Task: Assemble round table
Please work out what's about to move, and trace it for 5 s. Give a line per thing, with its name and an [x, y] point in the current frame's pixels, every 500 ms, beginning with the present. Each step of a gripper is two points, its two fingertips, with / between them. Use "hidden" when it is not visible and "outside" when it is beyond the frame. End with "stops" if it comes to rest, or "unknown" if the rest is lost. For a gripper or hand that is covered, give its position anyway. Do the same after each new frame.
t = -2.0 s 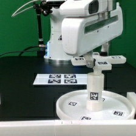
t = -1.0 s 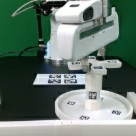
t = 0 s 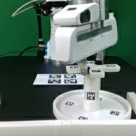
white cross-shaped table base: [93, 70] [93, 70] [94, 70] [94, 70] [95, 70] [95, 70] [95, 70] stops
white cylindrical table leg: [92, 89] [92, 89] [92, 89] [93, 89] [94, 89] [95, 89] stops
white round tabletop: [92, 108] [93, 108] [93, 108] [93, 108] [94, 108] stops
gripper: [87, 74]/[97, 68] [87, 74]/[97, 68] [87, 74]/[98, 68] [85, 73]/[101, 69] [85, 73]/[103, 70] [87, 72]/[105, 71] [88, 72]/[103, 72] [90, 71]/[101, 73] [94, 70]/[97, 74] [94, 65]/[99, 70] [97, 56]/[104, 59]

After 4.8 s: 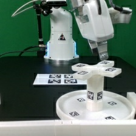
gripper: [97, 56]/[103, 59] [94, 58]/[107, 60] [92, 58]/[115, 57] [89, 60]/[116, 55] [89, 62]/[115, 54] [89, 63]/[109, 55] [92, 64]/[103, 56] [94, 64]/[96, 57] [97, 68]/[97, 60] [96, 74]/[95, 65] [94, 76]/[94, 67]

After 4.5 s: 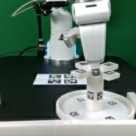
white cross-shaped table base: [96, 71] [95, 70] [94, 70] [94, 70] [93, 70] [92, 70] [93, 71] [94, 71] [95, 71] stops
white cylindrical table leg: [95, 89] [95, 89] [94, 88] [94, 88] [92, 88] [92, 88] [93, 88] [94, 88] stops
white round tabletop: [95, 108] [95, 108] [95, 108] [94, 108] [93, 108] [92, 108] [93, 108] [95, 108] [95, 108] stops
gripper: [96, 74]/[95, 65] [94, 76]/[94, 67] [94, 75]/[93, 68] [93, 75]/[94, 68] [87, 76]/[96, 69] [85, 75]/[99, 70] [83, 74]/[101, 71] [85, 74]/[103, 72] [87, 73]/[104, 73] [90, 72]/[101, 74] [93, 72]/[98, 75]

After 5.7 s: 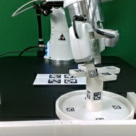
gripper: [98, 72]/[94, 76] [99, 63]/[98, 68] [99, 65]/[109, 69] [99, 64]/[121, 63] [95, 66]/[122, 62] [93, 66]/[118, 59] [94, 68]/[109, 62] [91, 71]/[102, 64] [89, 74]/[102, 67] [89, 74]/[102, 67] [88, 76]/[101, 68]

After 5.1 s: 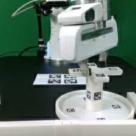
gripper: [88, 76]/[101, 69] [89, 74]/[99, 70] [88, 74]/[101, 70] [85, 73]/[102, 70] [86, 72]/[103, 71] [87, 71]/[103, 72] [89, 71]/[101, 73] [91, 70]/[99, 73] [95, 70]/[97, 74] [98, 69]/[97, 74] [100, 61]/[100, 66]

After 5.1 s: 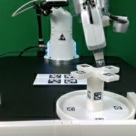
gripper: [100, 61]/[101, 66] [98, 61]/[110, 65] [97, 62]/[120, 62] [92, 65]/[119, 62] [93, 66]/[118, 60] [94, 68]/[111, 62] [96, 69]/[105, 62] [97, 70]/[100, 63] [95, 73]/[98, 66] [93, 75]/[97, 68] [93, 77]/[96, 70]

